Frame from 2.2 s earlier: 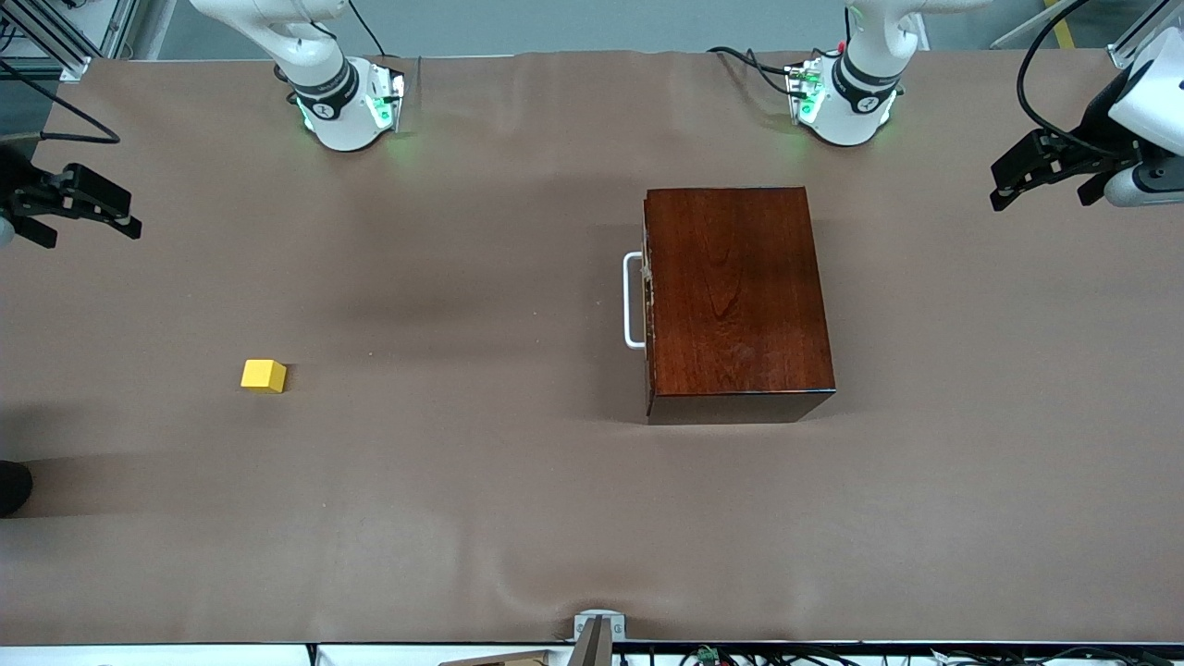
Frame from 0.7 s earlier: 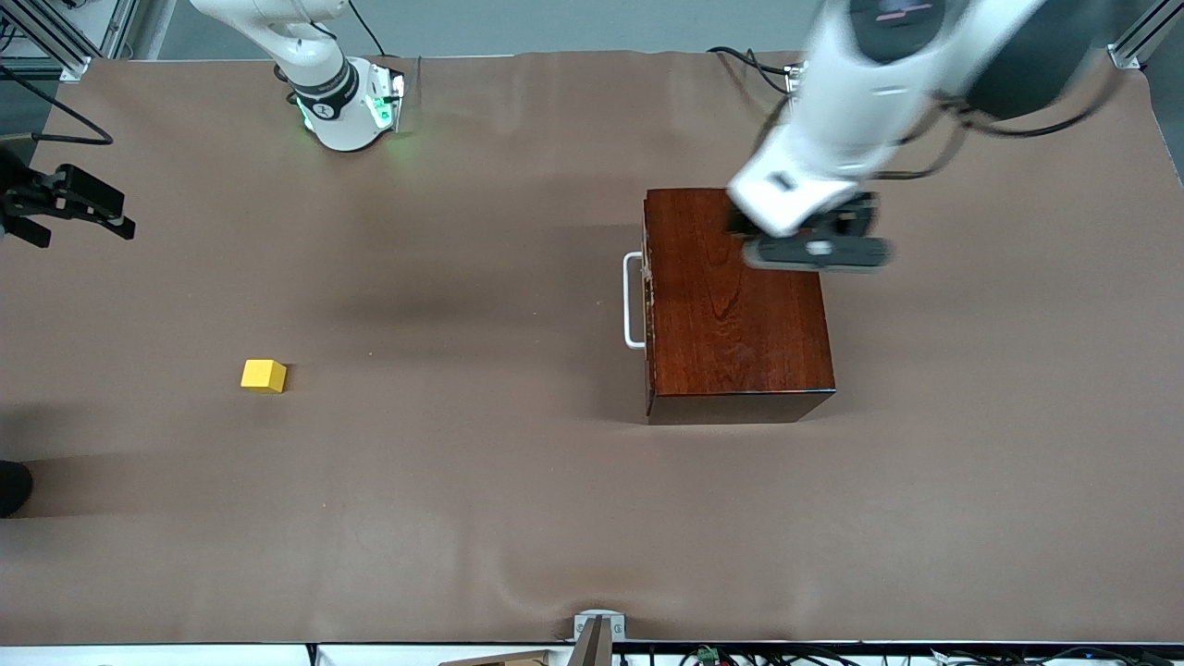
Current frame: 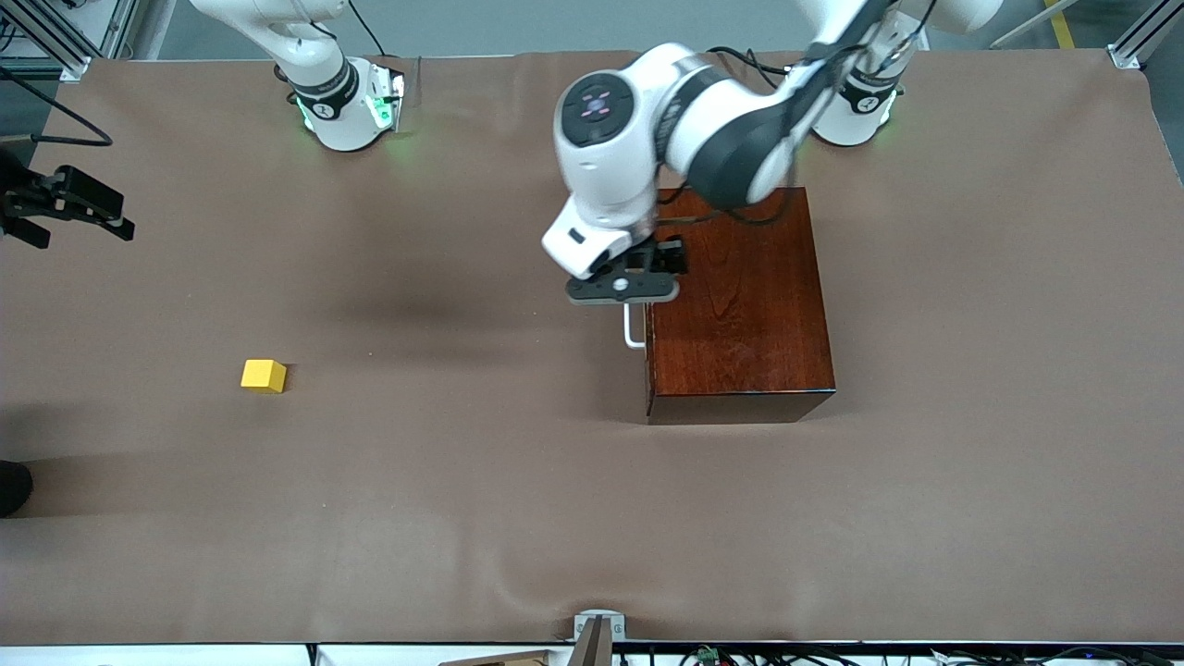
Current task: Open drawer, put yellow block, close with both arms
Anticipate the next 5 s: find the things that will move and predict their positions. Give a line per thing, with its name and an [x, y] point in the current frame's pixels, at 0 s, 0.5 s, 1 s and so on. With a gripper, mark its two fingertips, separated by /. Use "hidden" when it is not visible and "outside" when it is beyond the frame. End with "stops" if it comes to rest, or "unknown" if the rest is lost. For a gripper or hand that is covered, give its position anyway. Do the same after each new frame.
wooden drawer with white handle: [718, 302] [718, 302] [718, 302] [716, 302] [703, 302] [681, 303] [674, 303] [670, 303] [664, 303] [653, 303] [644, 303]
robot's left gripper: [601, 284]/[662, 281] [567, 296]/[621, 288] [575, 307]/[626, 299] [580, 308]/[629, 301] [562, 309]/[612, 302] [539, 310]/[590, 301] [533, 312]/[583, 301] [529, 314]/[579, 302] [526, 314]/[577, 302] [513, 312]/[564, 301] [504, 310]/[556, 301]
robot's right gripper: [52, 241]/[130, 234] [48, 242]/[125, 236] [50, 243]/[125, 238] [66, 256]/[138, 251] [78, 271]/[148, 266] [92, 291]/[160, 288] [104, 306]/[169, 304] [118, 328]/[181, 326] [136, 347]/[197, 346] [154, 362]/[213, 361] [179, 377]/[234, 376]

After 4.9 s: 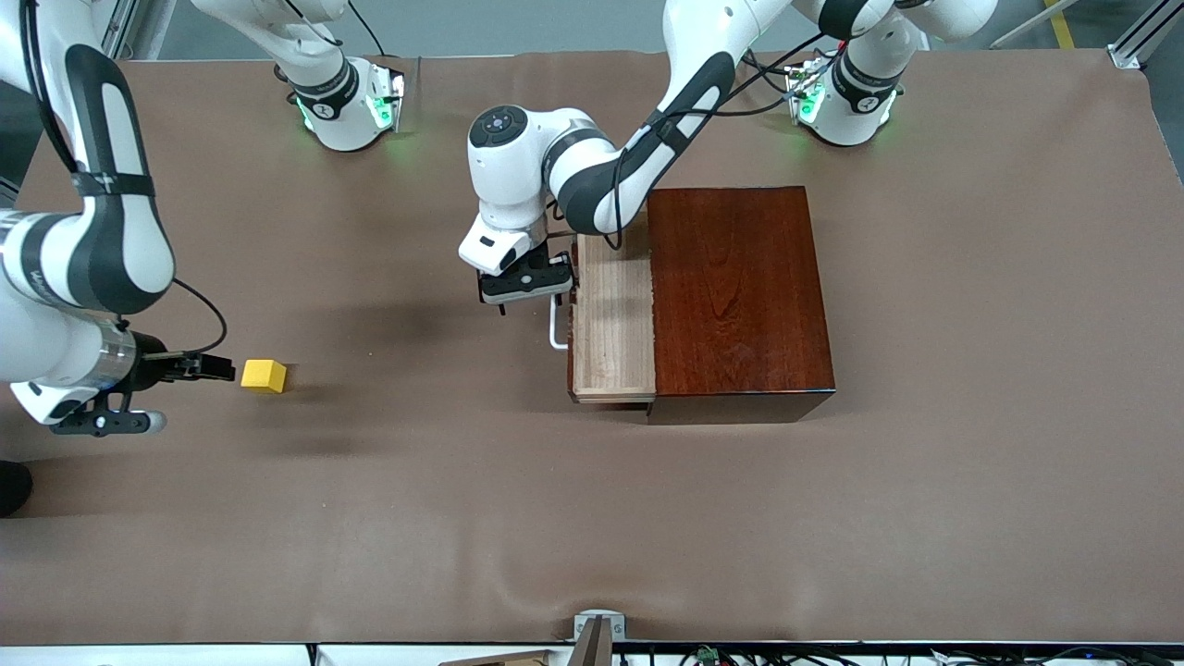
yellow block: [265, 376] [265, 376] [265, 376] [265, 376] [265, 376] [269, 374] [283, 370] [302, 362] [333, 351] [388, 337] [449, 318]
robot's left gripper: [504, 311]/[555, 301] [515, 308]/[568, 295] [550, 297]/[614, 281] [700, 305]/[772, 282] [836, 301]/[916, 284] [917, 280]/[1002, 270] [967, 250]/[1054, 245] [956, 237]/[1040, 236] [972, 228]/[1055, 227] [982, 227]/[1063, 228] [985, 228]/[1067, 228]
robot's right gripper: [173, 375]/[229, 374] [199, 379]/[251, 378] [216, 382]/[266, 383] [231, 382]/[278, 383] [238, 378]/[275, 380] [251, 376]/[277, 378] [266, 369]/[293, 372] [285, 362]/[313, 367] [311, 348]/[339, 356] [372, 333]/[399, 347] [438, 313]/[461, 334]

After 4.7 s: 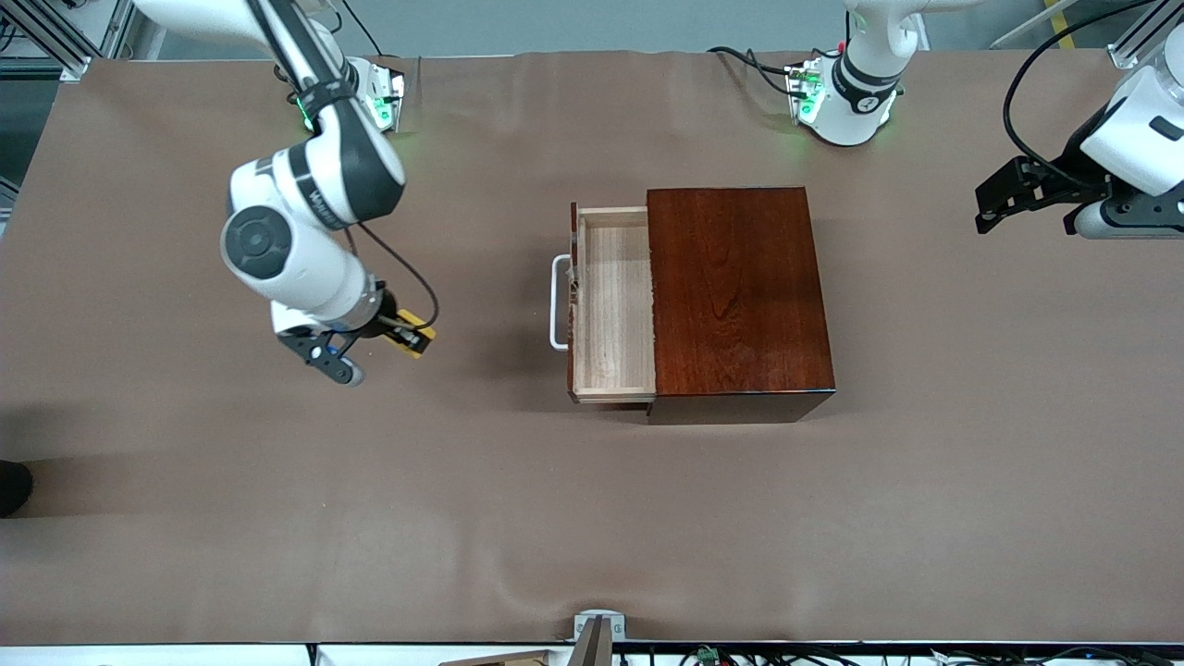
yellow block: [413, 331] [469, 311] [526, 290] [571, 282] [593, 275] [609, 270] stops
robot's left gripper: [982, 227]/[1063, 228] [986, 227]/[1067, 227] [983, 227]/[1064, 227] [982, 226]/[1064, 228] [982, 223]/[1064, 226] [980, 222]/[1062, 225] [974, 220]/[1056, 224] [970, 219]/[1051, 223] [959, 219]/[1040, 224] [868, 214]/[945, 225] [737, 224]/[808, 221]
robot's right gripper: [395, 327]/[421, 344] [459, 304]/[480, 327] [518, 277]/[535, 303] [562, 270]/[574, 298] [591, 256]/[599, 286] [604, 254]/[610, 283] [608, 263]/[614, 292] [608, 264]/[614, 292] [608, 256]/[618, 305] [597, 262]/[605, 315] [553, 276]/[564, 333]

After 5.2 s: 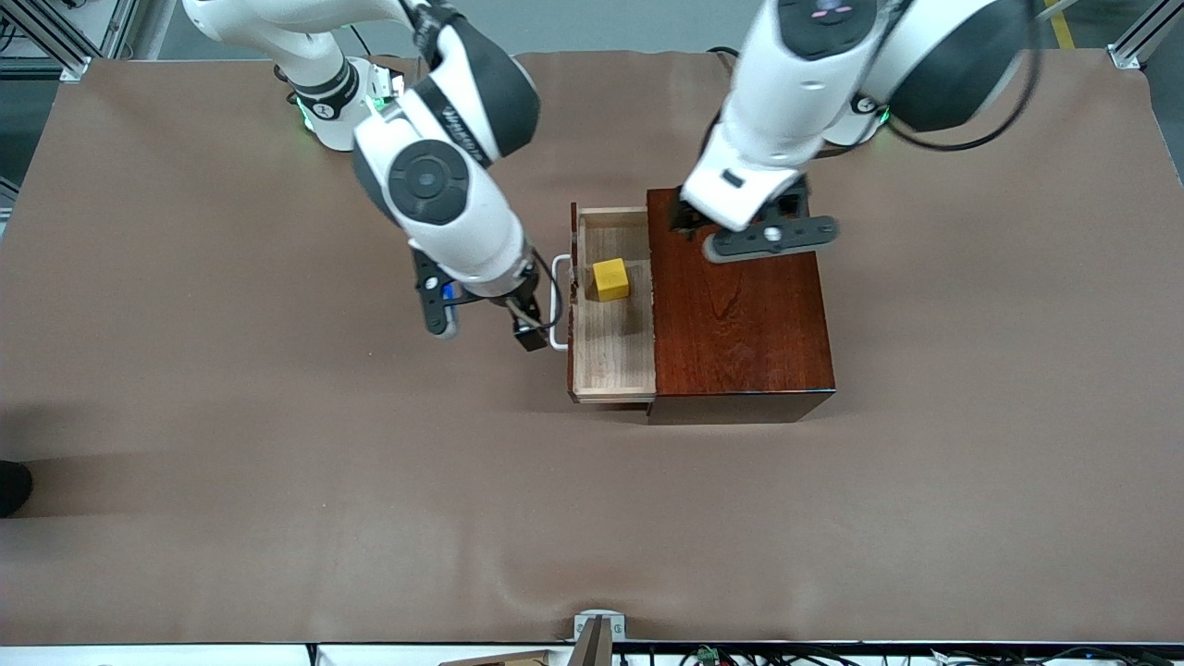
yellow block: [610, 279] [610, 279] [610, 279] [610, 279] [610, 279] [631, 278] [657, 276] hidden hidden hidden hidden
wooden drawer with white handle: [644, 303] [644, 303] [644, 303] [644, 303] [644, 303] [665, 303] [700, 302] [718, 302] stops
robot's left gripper: [687, 235]/[756, 226] [589, 274]/[646, 250] [518, 295]/[565, 265] [493, 318]/[533, 287] [508, 324]/[543, 291] [528, 327]/[561, 290] [572, 331]/[599, 289] [594, 327]/[618, 283] [592, 326]/[619, 283] [587, 331]/[633, 292] [669, 343]/[727, 306]
robot's right gripper: [525, 276]/[539, 333] [448, 277]/[473, 335] [371, 283]/[409, 335] [302, 283]/[349, 327] [250, 275]/[306, 309] [178, 249]/[246, 264] [99, 225]/[172, 224] [89, 223]/[165, 215] [67, 219]/[143, 210] stops

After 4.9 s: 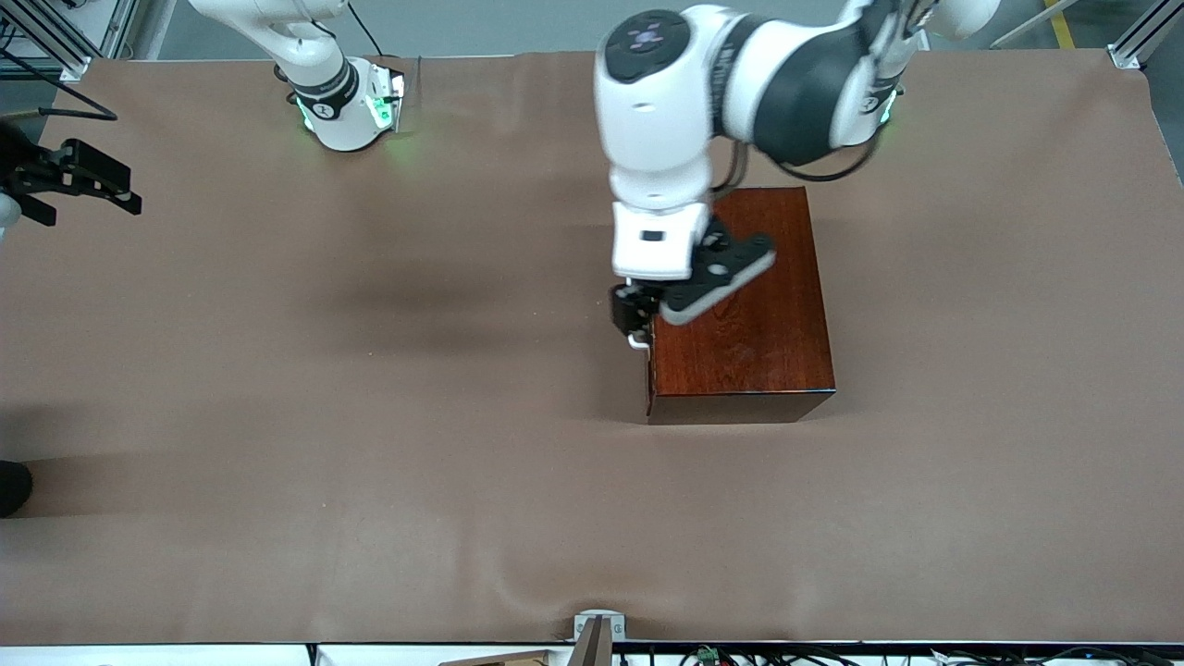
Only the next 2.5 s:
robot's left gripper: [645, 339]/[701, 301] [770, 347]/[838, 316] [891, 338]/[972, 324] [978, 286]/[1062, 286] [990, 219]/[1075, 221] [979, 200]/[1064, 204]

